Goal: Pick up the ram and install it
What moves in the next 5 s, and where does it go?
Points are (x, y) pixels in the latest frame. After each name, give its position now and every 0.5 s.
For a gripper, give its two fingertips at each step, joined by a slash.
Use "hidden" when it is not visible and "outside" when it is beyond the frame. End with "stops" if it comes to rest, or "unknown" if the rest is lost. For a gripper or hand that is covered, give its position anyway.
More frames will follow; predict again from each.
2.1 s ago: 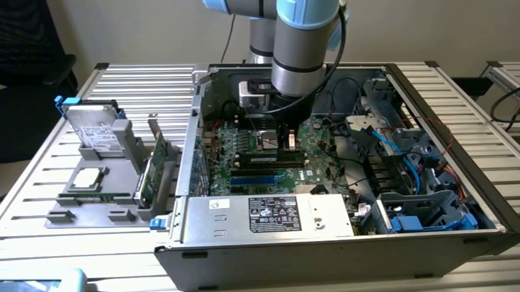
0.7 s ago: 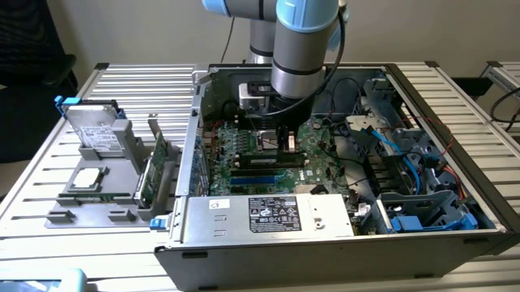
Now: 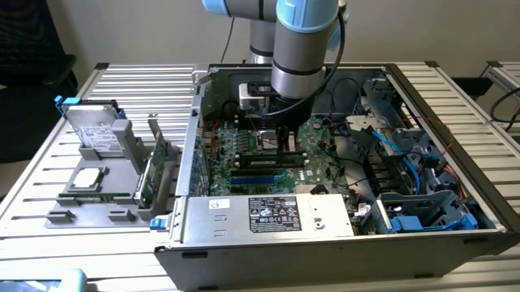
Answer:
gripper: (281, 159)/(282, 162) (281, 155)/(283, 161) (282, 151)/(283, 158) (284, 149)/(286, 156) (284, 149)/(286, 156) (284, 150)/(285, 156) (285, 152)/(285, 153) (287, 152)/(287, 153) (288, 152)/(288, 153) stops

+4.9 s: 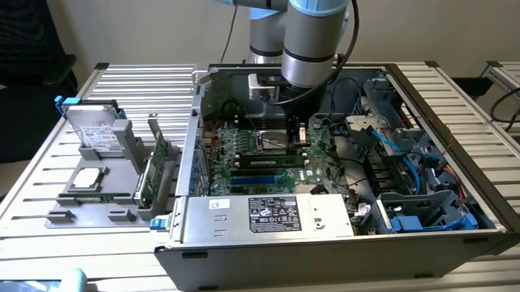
gripper: (291, 154)/(291, 154) (291, 155)/(291, 155) (291, 156)/(291, 156) (291, 157)/(291, 158) (291, 157)/(291, 157) (289, 154)/(289, 155) (284, 154)/(284, 154) (276, 154)/(276, 154) (269, 154)/(269, 154) (261, 154)/(261, 154) (256, 155)/(256, 155)

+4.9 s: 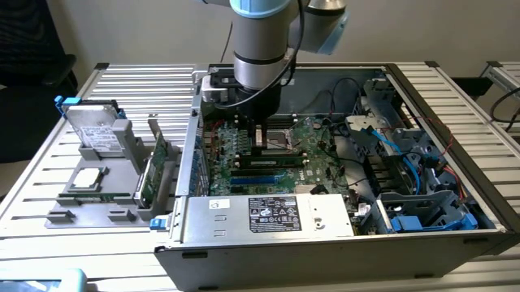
gripper: (256, 155)/(256, 155) (255, 156)/(255, 156) (254, 157)/(254, 157) (254, 158)/(254, 158) (254, 159)/(254, 159) (257, 153)/(257, 153) (265, 151)/(265, 151) (275, 151)/(275, 151) stops

